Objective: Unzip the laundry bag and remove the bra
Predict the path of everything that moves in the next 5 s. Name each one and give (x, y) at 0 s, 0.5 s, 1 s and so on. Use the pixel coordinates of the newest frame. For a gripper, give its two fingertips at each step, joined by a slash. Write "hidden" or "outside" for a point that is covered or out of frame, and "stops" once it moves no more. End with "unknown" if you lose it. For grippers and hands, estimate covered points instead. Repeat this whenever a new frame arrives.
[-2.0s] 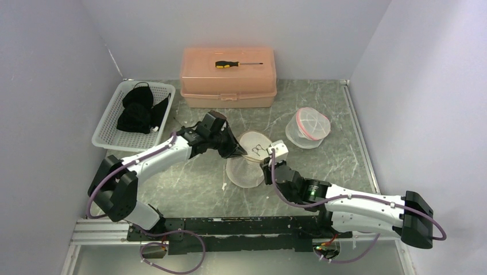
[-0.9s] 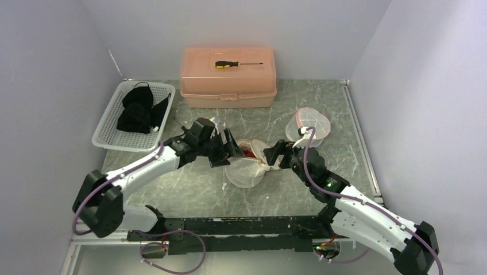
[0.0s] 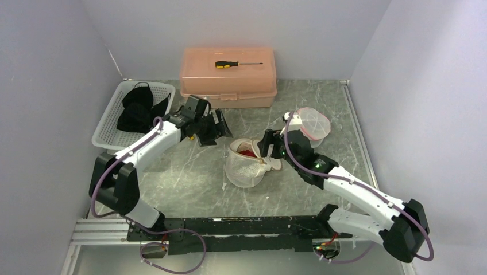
white mesh laundry bag: (249, 163) (250, 164) (250, 162) (248, 153) (236, 146) (232, 162) (236, 167) (242, 173) (242, 175) (240, 178) (238, 175)
red bra: (247, 156) (247, 156) (246, 155) (244, 152) (235, 145) (228, 159) (230, 165) (227, 168) (225, 169) (221, 169) (222, 166)
robot's left gripper: (217, 143)/(232, 137) (230, 151)/(230, 150) (230, 154)/(230, 154) (230, 148)/(230, 148) (221, 123)/(221, 123) (215, 156)/(215, 156) (221, 161)/(221, 161) (218, 164)/(218, 164) (211, 169)/(213, 168) (199, 170)/(201, 170) (199, 170)/(200, 170)
robot's right gripper: (259, 143)/(277, 142) (248, 141)/(265, 138) (245, 142)/(257, 138) (253, 137)/(253, 137) (247, 104)/(247, 104) (256, 143)/(256, 143) (249, 145)/(269, 139) (268, 148)/(288, 152) (265, 171)/(282, 178) (244, 167)/(258, 167) (235, 168)/(242, 167)

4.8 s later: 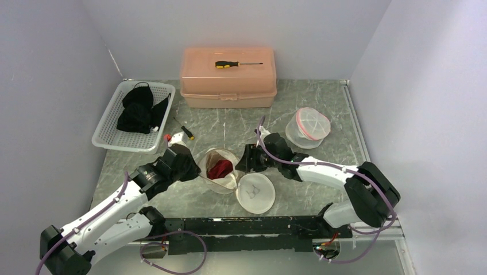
white mesh laundry bag: (238, 180) (237, 164) (238, 158) (241, 163) (245, 163) (245, 163) (245, 163) (244, 162) (243, 163) stops
red bra: (220, 169) (227, 158) (234, 155) (239, 159) stops
robot's left gripper: (199, 170)/(200, 170) (200, 170)/(200, 170) (212, 147)/(212, 147) (214, 162)/(214, 162) (222, 161)/(222, 161) (218, 163)/(223, 162) (213, 142)/(229, 143) (223, 153)/(223, 153) (221, 137)/(221, 137) (215, 162)/(215, 162) (217, 161)/(217, 161)
robot's right gripper: (236, 167)/(245, 166) (240, 167)/(240, 167) (254, 128)/(254, 128) (258, 156)/(261, 155) (258, 159)/(270, 157) (259, 164)/(260, 164) (261, 165)/(261, 165) (261, 161)/(261, 161) (259, 133)/(259, 133) (259, 155)/(262, 155) (251, 152)/(261, 150)

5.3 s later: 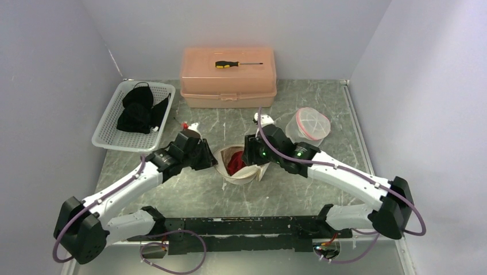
red bra: (240, 162) (240, 160) (240, 160) (240, 160) (240, 160) (240, 160) (242, 159) (244, 157) (246, 156) (245, 151) (238, 137)
robot's left gripper: (213, 163)/(217, 162) (214, 146)/(228, 146) (227, 155)/(241, 156) (227, 158)/(242, 159) (233, 156)/(248, 161) (230, 158)/(242, 162) (238, 161)/(238, 161) (240, 159)/(240, 159) (240, 153)/(240, 153) (236, 146)/(237, 146) (228, 132)/(228, 132)
robot's right gripper: (242, 157)/(253, 154) (259, 145)/(273, 144) (258, 146)/(269, 145) (258, 148)/(267, 148) (259, 150)/(268, 149) (259, 151)/(269, 150) (260, 150)/(270, 150) (259, 150)/(274, 149) (264, 145)/(283, 145) (275, 141)/(293, 142) (277, 141)/(295, 142)

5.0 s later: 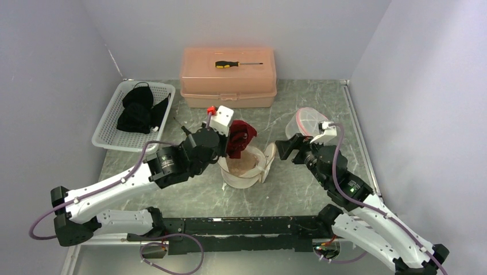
red bra: (240, 137) (202, 129) (164, 121) (133, 116) (133, 123) (134, 130) (130, 134) stops
robot's left gripper: (228, 133)/(228, 133) (203, 110)/(204, 110) (139, 98)/(139, 98) (127, 117)/(127, 117) (127, 125)/(127, 125) (126, 134)/(129, 120) (127, 115)/(136, 98) (215, 134)/(232, 134) (208, 148)/(225, 149) (218, 156)/(222, 156) (219, 161)/(219, 161)
robot's right gripper: (277, 141)/(295, 142) (271, 145)/(288, 144) (265, 152)/(281, 151) (267, 159)/(281, 157) (268, 161)/(282, 159) (270, 161)/(286, 158) (274, 157)/(291, 155) (268, 152)/(284, 150) (254, 146)/(270, 144) (256, 146)/(269, 144) (255, 152)/(265, 149)

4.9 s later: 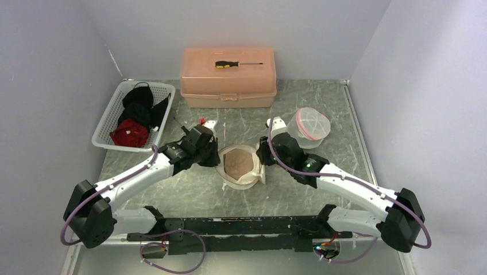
robot's left gripper: (220, 161)/(220, 161) (218, 161)/(218, 161) (216, 162)/(217, 162) (217, 160)/(217, 160) (207, 157)/(218, 158) (225, 155)/(234, 157) (228, 159)/(239, 162) (225, 155)/(239, 157) (229, 157)/(242, 160) (233, 153)/(246, 158) (231, 152)/(244, 158)
robot's right gripper: (257, 152)/(263, 150) (248, 144)/(264, 139) (249, 147)/(255, 145) (251, 151)/(258, 148) (253, 151)/(254, 151) (253, 154)/(254, 154) (256, 158)/(256, 158) (255, 158)/(255, 158) (256, 161)/(257, 161) stops

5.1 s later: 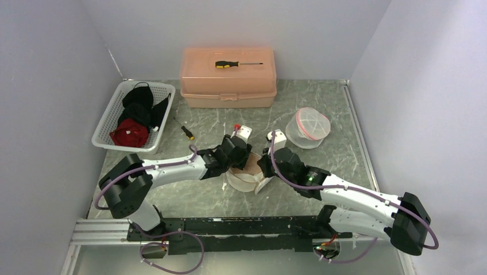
white mesh laundry bag: (248, 170) (250, 170) (251, 170) (254, 171) stops
beige lace bra: (247, 165) (248, 164) (249, 165) (251, 167) (253, 170) (254, 170) (256, 167) (257, 162) (255, 149) (246, 120) (241, 104)
robot's left gripper: (232, 152)/(244, 158) (239, 159)/(241, 160) (245, 160)/(245, 160) (247, 164)/(248, 164) (250, 168)/(250, 168) (250, 169)/(250, 169) (249, 164)/(249, 164) (252, 154)/(252, 154) (249, 147)/(250, 147) (241, 130)/(241, 130) (189, 80)/(189, 80)
robot's right gripper: (258, 162)/(259, 161) (259, 162)/(259, 161) (256, 158)/(269, 155) (262, 149)/(268, 148) (261, 150)/(262, 150) (275, 144)/(276, 144) (267, 148)/(280, 147) (269, 147)/(283, 146) (278, 144)/(291, 144) (282, 144)/(296, 144) (282, 144)/(296, 144)

